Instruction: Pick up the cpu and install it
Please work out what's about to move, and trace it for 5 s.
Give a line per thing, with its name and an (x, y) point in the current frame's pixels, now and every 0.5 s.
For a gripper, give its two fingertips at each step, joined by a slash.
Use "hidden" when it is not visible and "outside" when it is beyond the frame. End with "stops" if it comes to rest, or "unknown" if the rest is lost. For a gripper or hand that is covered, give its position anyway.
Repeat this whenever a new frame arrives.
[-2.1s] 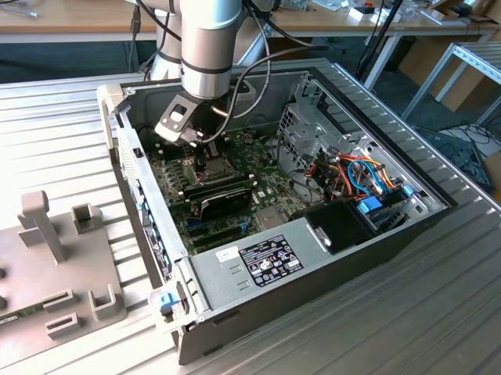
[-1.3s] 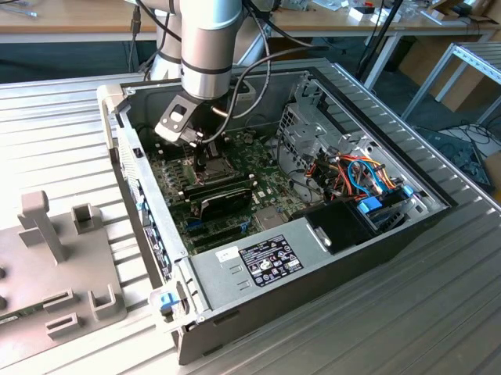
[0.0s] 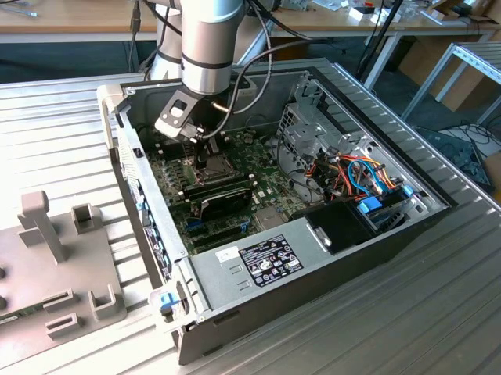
gripper: (200, 166)/(200, 166) (200, 163)/(200, 162) (200, 159)/(200, 159) (200, 159)/(200, 159) (195, 160)/(195, 160) (189, 160)/(188, 160) stops

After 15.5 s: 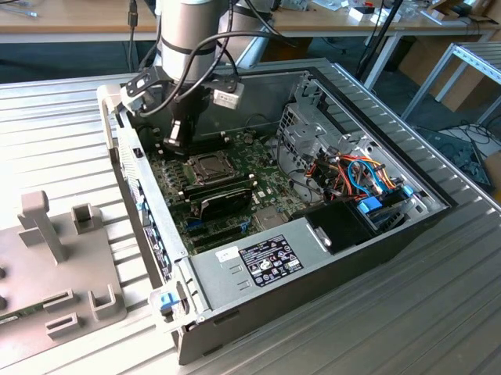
gripper: (181, 160)/(181, 159) (181, 158)/(181, 158) (180, 155)/(180, 155) (179, 154)/(179, 154) (177, 152)/(178, 152) stops

